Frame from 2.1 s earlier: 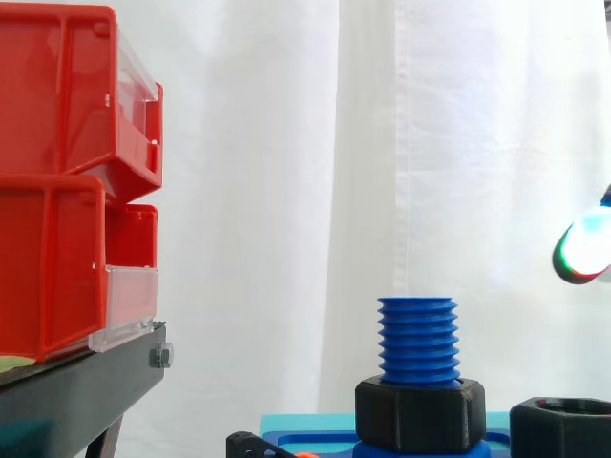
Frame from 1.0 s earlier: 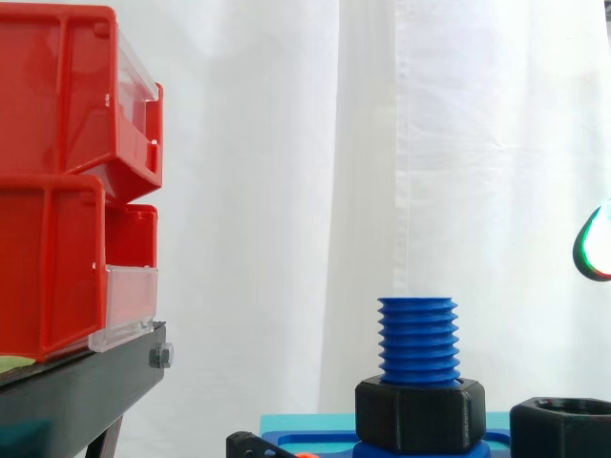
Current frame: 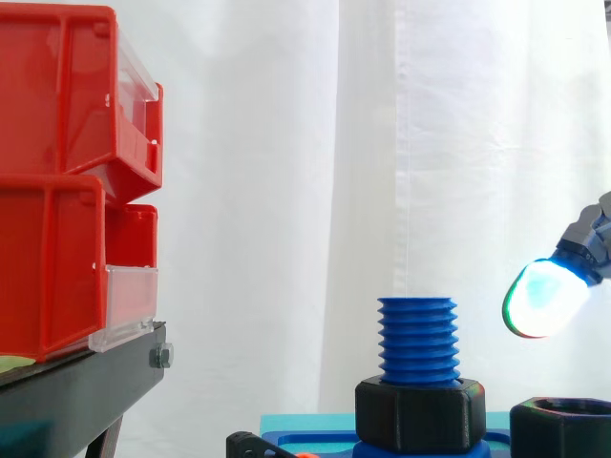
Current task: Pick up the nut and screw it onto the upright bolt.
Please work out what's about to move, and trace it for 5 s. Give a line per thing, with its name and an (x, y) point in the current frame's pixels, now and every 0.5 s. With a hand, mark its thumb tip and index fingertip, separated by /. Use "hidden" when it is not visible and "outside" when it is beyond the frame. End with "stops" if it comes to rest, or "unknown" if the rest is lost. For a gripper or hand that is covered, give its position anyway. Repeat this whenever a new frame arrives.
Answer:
black hex nut: (577, 432) (577, 432) (577, 432) (577, 432) (577, 432) (576, 432) (576, 431) (579, 431) (562, 372) (529, 273) (496, 174)
five-fingered robot hand: (609, 305)/(522, 326) (609, 337)/(506, 354) (609, 351)/(499, 366) (609, 385)/(499, 397) (609, 402)/(503, 409) (609, 414)/(509, 418) (609, 421)/(518, 421) (609, 422)/(526, 422) (593, 359)/(510, 374) (564, 255)/(478, 294) (535, 152)/(446, 214)

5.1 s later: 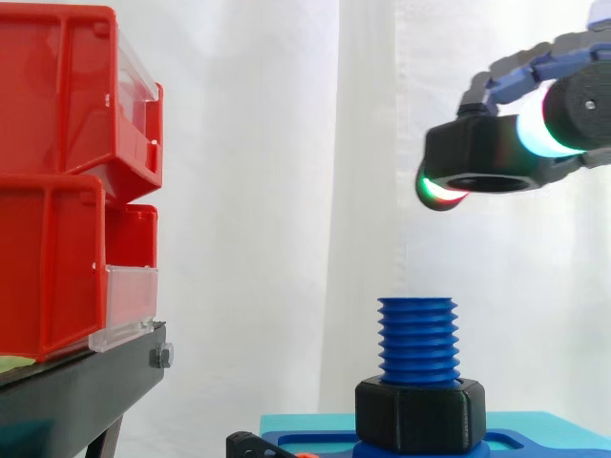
black hex nut: (490, 155) (441, 178) (411, 215) (412, 259) (412, 273) (413, 274) (416, 279) (417, 285) stops
five-fingered robot hand: (529, 131)/(439, 198) (483, 157)/(392, 220) (456, 196)/(364, 252) (457, 242)/(364, 287) (458, 258)/(364, 297) (458, 260)/(364, 299) (460, 265)/(366, 307) (461, 269)/(368, 315) (461, 269)/(367, 314) (458, 272)/(364, 321) (450, 274)/(361, 338)

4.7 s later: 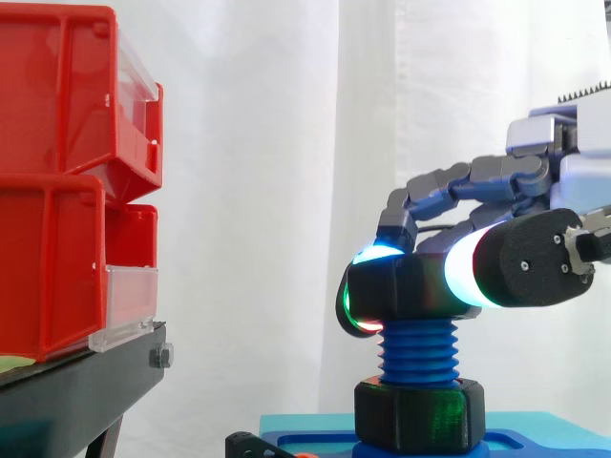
black hex nut: (414, 287) (413, 290) (414, 300) (414, 300) (414, 301) (412, 299) (414, 299) stops
five-fingered robot hand: (455, 273)/(363, 324) (450, 277)/(361, 343) (455, 288)/(360, 343) (457, 289)/(359, 343) (457, 288)/(356, 343) (453, 277)/(346, 343) (439, 224)/(325, 333) (422, 106)/(300, 287) (413, 68)/(308, 283) (413, 74)/(316, 292) (417, 79)/(319, 300)

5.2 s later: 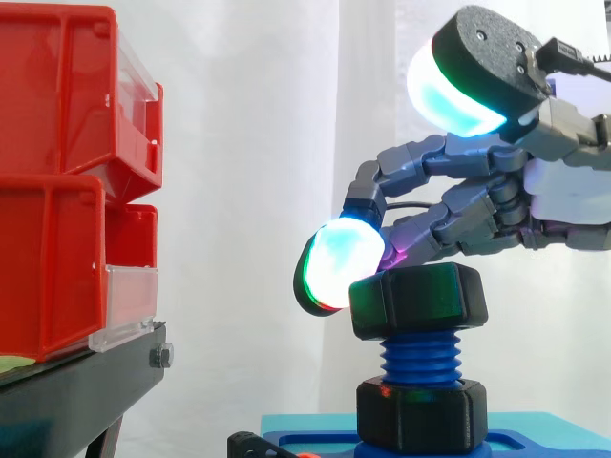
five-fingered robot hand: (418, 80)/(320, 303) (422, 94)/(322, 306) (419, 129)/(322, 307) (424, 161)/(326, 317) (429, 182)/(335, 320) (446, 174)/(368, 314) (463, 133)/(398, 285) (457, 68)/(375, 249) (431, 24)/(311, 216) (429, 24)/(300, 227) (433, 36)/(302, 249)

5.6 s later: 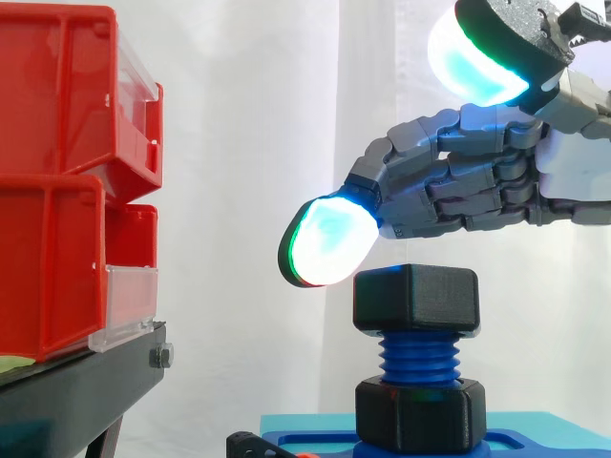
five-fingered robot hand: (438, 50)/(305, 275) (443, 81)/(311, 288) (448, 113)/(318, 301) (440, 150)/(360, 316) (426, 124)/(357, 284) (418, 52)/(301, 233) (432, 10)/(287, 222) (443, 37)/(298, 251) (452, 65)/(309, 276) (449, 94)/(323, 285) (441, 124)/(348, 296)

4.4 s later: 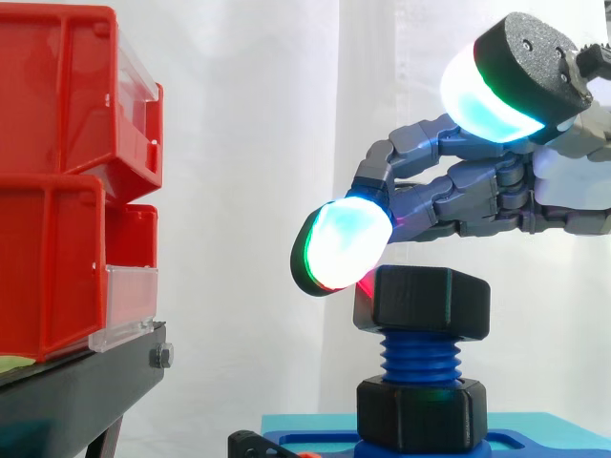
five-fingered robot hand: (451, 88)/(318, 283) (442, 119)/(344, 293) (437, 145)/(364, 307) (426, 108)/(333, 260) (418, 31)/(285, 202) (441, 24)/(287, 220) (465, 41)/(296, 244) (488, 58)/(306, 268) (503, 77)/(314, 283) (505, 96)/(320, 284) (511, 141)/(318, 286)

